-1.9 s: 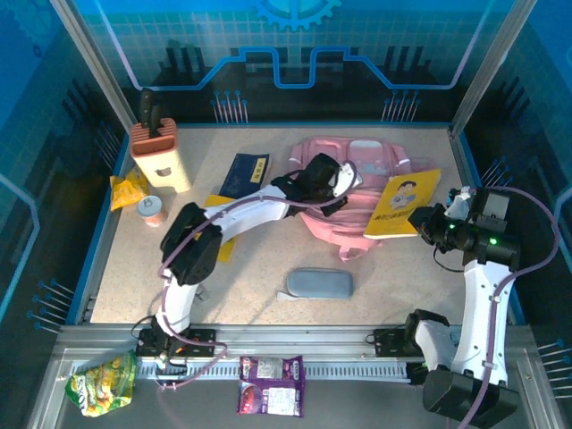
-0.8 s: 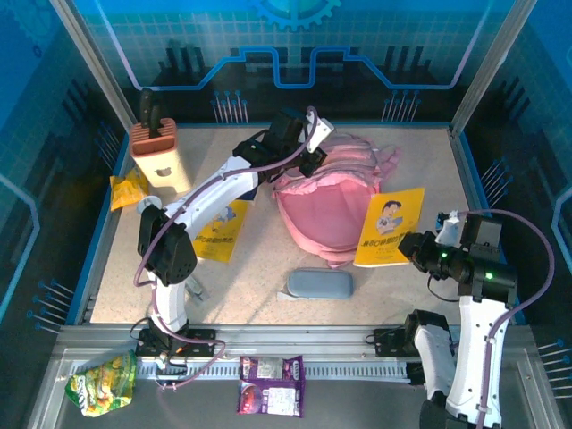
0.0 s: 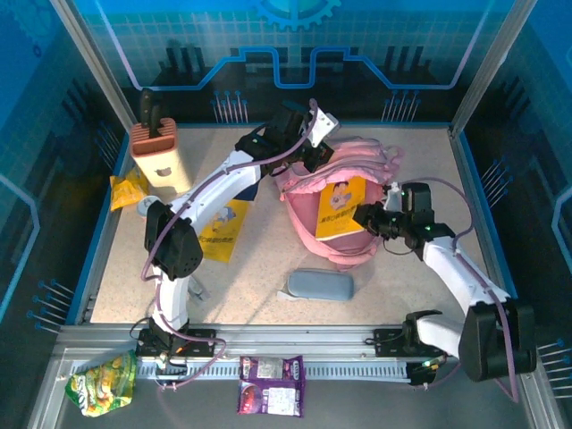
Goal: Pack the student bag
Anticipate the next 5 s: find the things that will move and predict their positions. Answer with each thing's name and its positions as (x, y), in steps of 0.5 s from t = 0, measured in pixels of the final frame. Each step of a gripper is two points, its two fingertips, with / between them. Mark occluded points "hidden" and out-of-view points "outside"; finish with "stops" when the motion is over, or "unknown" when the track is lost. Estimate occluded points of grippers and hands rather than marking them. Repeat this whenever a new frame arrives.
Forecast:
yellow illustrated book: (341, 206) (335, 199) (333, 197) (330, 190) hidden hidden hidden hidden hidden hidden hidden
yellow illustrated book: (217, 228) (217, 228) (217, 228) (217, 228) (217, 228) (217, 228) (217, 228) (217, 228) (215, 226) (219, 231) (225, 236)
robot's left gripper: (331, 151)/(331, 151) (331, 151)/(331, 151) (330, 151)/(330, 151) (328, 151)/(328, 151) (327, 155)/(327, 155) (321, 165)/(329, 169) (275, 201)/(293, 203) (204, 227)/(231, 219) (195, 227)/(222, 215) (198, 237)/(226, 226) (202, 247)/(228, 234)
robot's right gripper: (351, 215)/(353, 217) (340, 205)/(348, 212) (346, 219)/(358, 227) (335, 213)/(341, 217) (340, 208)/(355, 213) (351, 229)/(376, 232) (326, 241)/(352, 239) (285, 254)/(313, 248) (279, 245)/(307, 242) (279, 238)/(307, 237) (278, 244)/(304, 243)

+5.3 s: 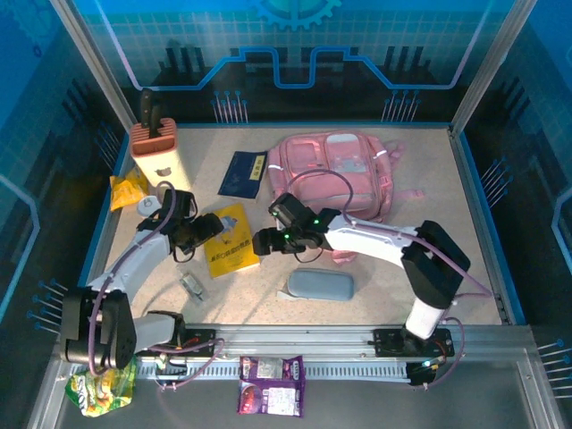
yellow illustrated book: (229, 240) (229, 239) (230, 239) (230, 238) (229, 238) (230, 237) (233, 234) (236, 213) (233, 198) (230, 195) (235, 189)
robot's left gripper: (199, 241)/(218, 228) (203, 243)/(219, 232) (206, 241)/(220, 231) (206, 243)/(219, 234) (206, 244)/(219, 235) (206, 244)/(219, 235) (197, 232)/(216, 218) (194, 216)/(211, 196) (210, 212)/(216, 190) (210, 193)/(210, 187) (212, 182)/(212, 180)
robot's right gripper: (258, 248)/(281, 246) (243, 247)/(263, 246) (239, 248)/(257, 247) (238, 247)/(256, 246) (239, 242)/(251, 242) (244, 243)/(249, 243) (244, 234)/(244, 234) (251, 208)/(252, 208) (247, 203)/(247, 203) (256, 204)/(256, 204) (253, 206)/(269, 212)

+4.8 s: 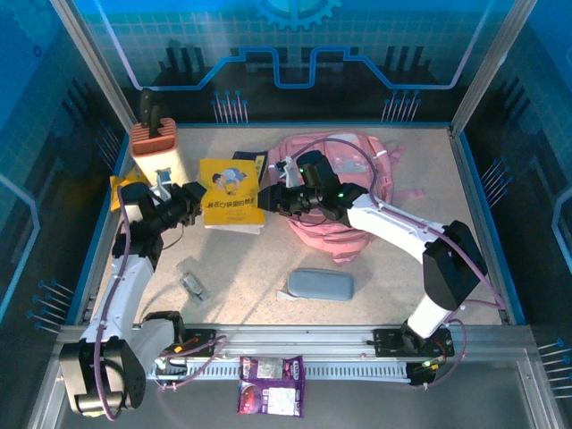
yellow illustrated book: (231, 194) (241, 182) (246, 180) (251, 179) (288, 179) (366, 195) (392, 209) (396, 212) (397, 214) (392, 214) (359, 213)
robot's left gripper: (211, 190)/(211, 187) (221, 173)/(221, 171) (224, 176)/(224, 173) (228, 181)/(229, 178) (222, 186)/(235, 169) (273, 201)/(293, 201) (319, 221)/(334, 238) (334, 214)/(344, 230) (340, 225)/(341, 228) (336, 198)/(336, 199) (332, 163)/(332, 163)
robot's right gripper: (255, 204)/(260, 206) (250, 201)/(266, 211) (255, 188)/(263, 197) (264, 198)/(266, 200) (301, 198)/(304, 199) (369, 213)/(373, 216) (395, 223)/(398, 227) (401, 226)/(404, 229) (399, 227)/(402, 231) (400, 228)/(403, 231) (371, 234)/(374, 237)

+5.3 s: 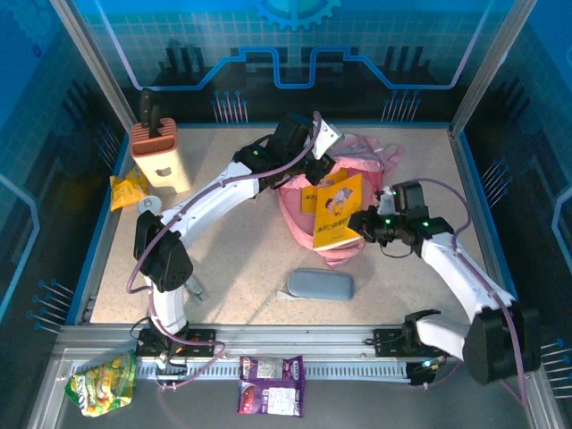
yellow illustrated book: (339, 213) (326, 190) (328, 194) (325, 185) hidden hidden hidden hidden hidden hidden hidden
dark blue book: hidden hidden hidden hidden hidden hidden hidden (243, 175) (243, 175) (241, 184) (237, 206)
robot's left gripper: (332, 162)/(332, 162) (332, 161)/(332, 161) (332, 160)/(332, 160) (332, 160)/(332, 160) (328, 158)/(332, 161) (313, 171)/(325, 180) (237, 192)/(265, 191) (219, 204)/(245, 193) (224, 186)/(249, 176) (218, 190)/(242, 182) (212, 218)/(237, 213)
robot's right gripper: (346, 224)/(349, 227) (332, 200)/(340, 206) (340, 213)/(351, 219) (334, 215)/(338, 216) (332, 218)/(357, 218) (340, 214)/(370, 210) (295, 224)/(324, 216) (264, 225)/(294, 218) (264, 220)/(294, 216) (272, 214)/(302, 212) (275, 216)/(304, 216)

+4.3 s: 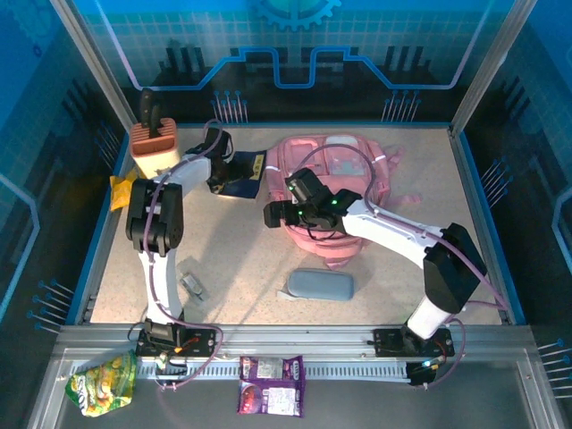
dark blue book: (242, 175) (239, 197) (235, 219) (235, 221) (235, 224) (237, 226) (238, 227) (240, 228) (239, 226) stops
robot's left gripper: (223, 184)/(247, 175) (214, 202)/(239, 197) (208, 244)/(235, 239) (209, 230)/(236, 222) (218, 251)/(244, 243) (208, 237)/(231, 225) (211, 240)/(230, 231) (217, 254)/(233, 245) stops
robot's right gripper: (270, 216)/(300, 214) (275, 214)/(304, 214) (274, 221)/(303, 221) (268, 230)/(294, 229) (269, 233)/(295, 232) (252, 238)/(272, 238) (248, 238)/(264, 239) (247, 237)/(265, 237) (245, 237)/(263, 236) (242, 230)/(257, 230) (245, 228)/(256, 229)

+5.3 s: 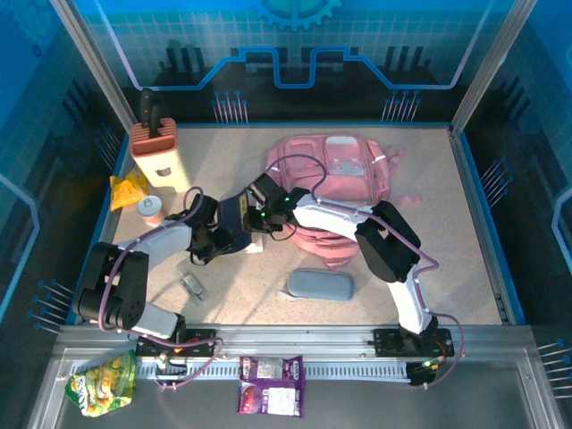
dark blue book: (236, 223) (236, 221) (238, 214) (235, 202) (232, 200) (231, 199) (243, 189) (248, 185) (264, 181) (310, 179) (351, 180)
robot's left gripper: (218, 254)/(231, 248) (218, 254)/(232, 246) (196, 235)/(215, 219) (213, 218)/(224, 196) (217, 203)/(222, 190) (221, 199)/(222, 197) (233, 187)/(233, 185) (237, 186)/(238, 183) (237, 191)/(244, 179) (239, 194)/(254, 182) (299, 203)/(315, 210)
robot's right gripper: (247, 228)/(253, 228) (249, 227)/(251, 227) (248, 215)/(249, 215) (248, 204)/(248, 204) (253, 206)/(253, 206) (253, 209)/(257, 211) (252, 200)/(269, 213) (256, 191)/(261, 197) (267, 195)/(269, 196) (315, 187)/(317, 188) (378, 200)/(380, 202)

